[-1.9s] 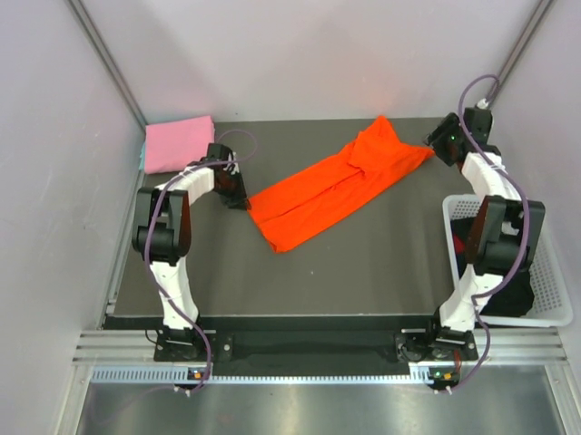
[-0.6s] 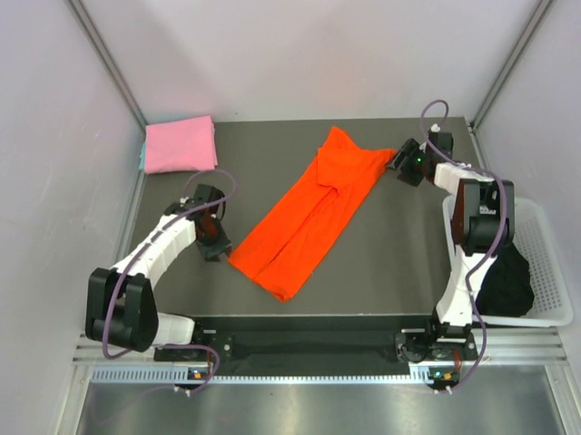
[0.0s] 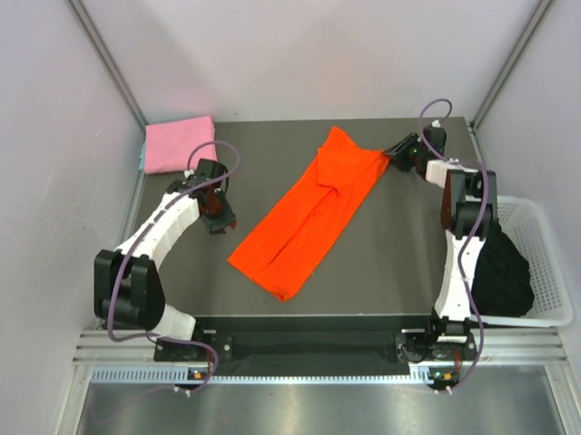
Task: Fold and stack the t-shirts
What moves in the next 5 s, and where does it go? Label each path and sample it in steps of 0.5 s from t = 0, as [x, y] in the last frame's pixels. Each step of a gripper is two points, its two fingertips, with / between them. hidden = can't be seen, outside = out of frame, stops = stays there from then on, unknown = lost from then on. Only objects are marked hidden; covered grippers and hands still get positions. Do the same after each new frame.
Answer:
orange t-shirt: [313, 212] [325, 201] [325, 202] [325, 203] [325, 203] [325, 203] [325, 203] [332, 214] [339, 225] stops
robot's left gripper: [225, 231]/[233, 228] [243, 224]/[255, 220] [252, 245]/[259, 243] [254, 254]/[254, 254] [247, 256]/[255, 255] [244, 255]/[254, 253] [247, 249]/[254, 248] [261, 264]/[270, 263] [285, 298]/[295, 296] [290, 301]/[293, 301] [302, 296]/[302, 296]
robot's right gripper: [383, 154]/[387, 158] [384, 135]/[387, 138] [394, 163]/[402, 173] [341, 251]/[353, 259] [318, 281]/[331, 291] [312, 280]/[323, 292] [315, 287]/[315, 287] [341, 296]/[341, 296] [373, 310]/[373, 310] [373, 311]/[373, 311] [378, 310]/[378, 310]

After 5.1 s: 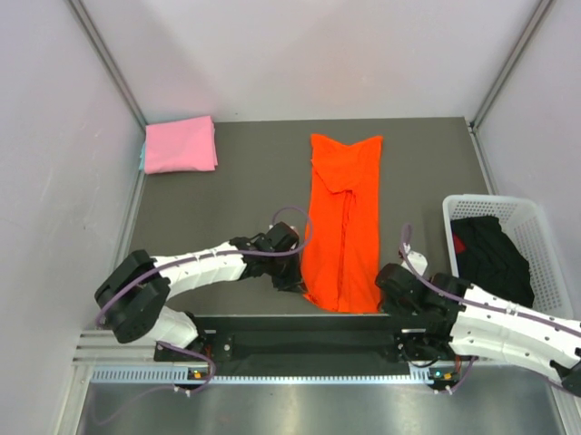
orange t-shirt: [343, 227] [345, 208] [343, 196] [344, 191] stops
robot's left gripper: [307, 291]/[307, 291] [315, 244]/[315, 244] [311, 201]/[311, 201] [310, 183]/[310, 183] [312, 180]/[312, 180] [304, 172]/[310, 169] [318, 188]/[320, 187] [313, 177]/[316, 176] [299, 189]/[306, 185] [297, 224]/[306, 221] [306, 229]/[307, 228]
robot's right gripper: [380, 306]/[380, 306] [388, 255]/[388, 255] [380, 209]/[380, 209] [380, 185]/[380, 185] [380, 182]/[380, 182] [381, 178]/[388, 180] [378, 191]/[380, 192] [377, 180]/[379, 181] [379, 195]/[387, 198] [376, 231]/[385, 233] [377, 239]/[379, 239]

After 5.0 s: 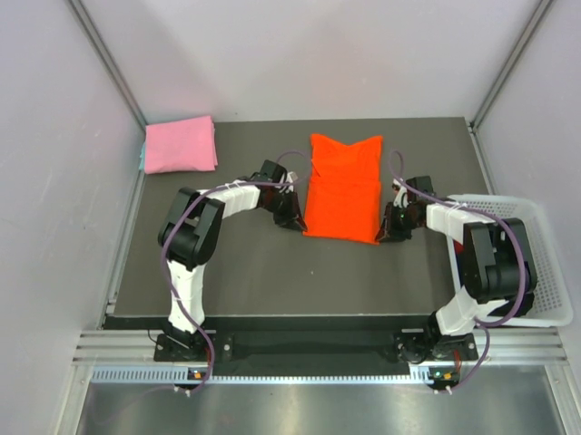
orange t-shirt: [344, 190] [345, 198] [347, 205] stops
robot's left gripper: [306, 229]/[306, 229] [304, 238]/[304, 238] [296, 248]/[303, 246] [294, 257]/[303, 253] [302, 256]/[310, 252] [306, 254]/[306, 254] [306, 254]/[306, 254] [300, 259]/[306, 257] [302, 256]/[311, 253] [307, 253]/[310, 252] [307, 253]/[307, 253]
robot's right gripper: [377, 239]/[378, 240] [383, 249]/[383, 249] [387, 259]/[391, 261] [381, 262]/[387, 269] [382, 258]/[387, 265] [388, 263]/[388, 263] [390, 266]/[395, 271] [387, 258]/[393, 265] [383, 254]/[389, 261] [381, 254]/[385, 258] [388, 262]/[388, 262]

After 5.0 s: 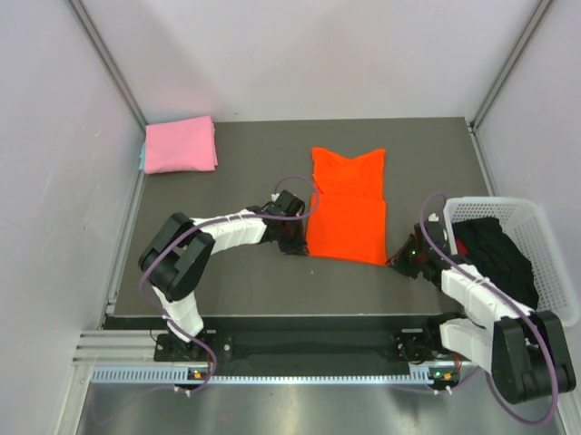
orange t-shirt: [348, 207] [350, 215] [353, 211] [350, 200] [348, 186] [343, 178] [341, 176] [340, 176] [341, 177] [334, 190] [327, 198]
robot's left gripper: [307, 253]/[307, 253] [313, 255]/[313, 255] [318, 235]/[318, 235] [316, 177]/[316, 177] [317, 156]/[317, 156] [316, 150]/[316, 150] [308, 142]/[314, 140] [297, 162]/[305, 161] [306, 183]/[311, 182] [304, 198]/[304, 198] [286, 204]/[292, 202]
robot's right gripper: [388, 262]/[388, 262] [397, 263]/[397, 263] [404, 246]/[404, 246] [395, 190]/[395, 190] [387, 158]/[387, 158] [383, 157]/[383, 157] [375, 146]/[386, 152] [370, 171]/[384, 176] [365, 191]/[375, 196] [368, 205]/[368, 205] [367, 210]/[376, 214]

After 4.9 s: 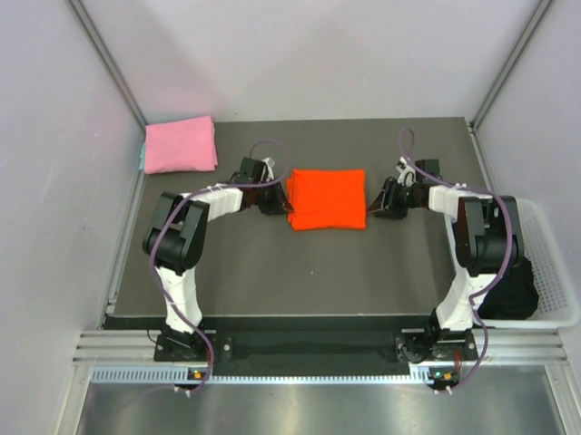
robot's left gripper: [289, 211]/[293, 209] [291, 180]/[298, 179] [297, 177]/[298, 177] [294, 172]/[294, 172] [283, 156]/[288, 154] [299, 209]/[303, 208] [296, 199]/[301, 198] [294, 225]/[297, 224] [282, 184]/[294, 181] [290, 193]/[300, 191] [299, 190]/[299, 190]
robot's right gripper: [367, 211]/[374, 214] [363, 182]/[374, 186] [359, 178]/[367, 181] [358, 177]/[361, 179] [364, 163]/[367, 164] [333, 213]/[334, 213] [338, 204]/[339, 205] [341, 223]/[343, 223] [342, 196]/[351, 197] [342, 201]/[351, 202] [342, 201]/[351, 203]

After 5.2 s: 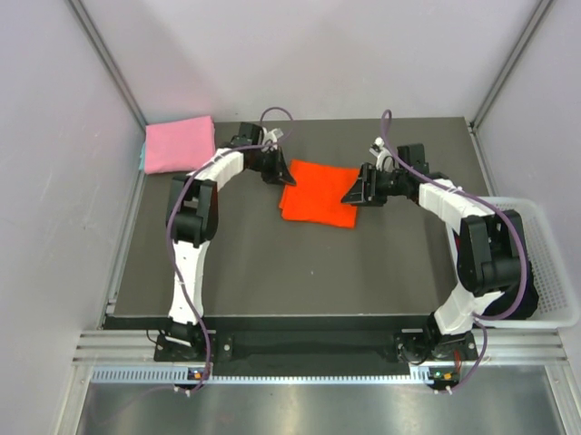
orange t-shirt: [320, 193] [268, 176] [224, 152] [198, 137] [190, 136] [185, 141] [182, 144] stops
robot's left gripper: [294, 183]/[294, 183] [243, 166]/[243, 166] [201, 135]/[201, 135] [181, 122]/[181, 122] [164, 117]/[164, 117] [153, 139]/[153, 139] [147, 138]/[150, 138] [137, 145]/[147, 142] [145, 150]/[151, 148] [144, 163]/[152, 160] [238, 171]/[263, 168]
robot's right gripper: [342, 201]/[351, 203] [342, 200]/[351, 201] [340, 195]/[349, 197] [340, 195]/[349, 197] [340, 194]/[349, 196] [340, 194]/[349, 196] [340, 194]/[349, 196] [340, 196]/[350, 197] [340, 196]/[350, 197] [343, 197]/[355, 200] [361, 189]/[384, 189]

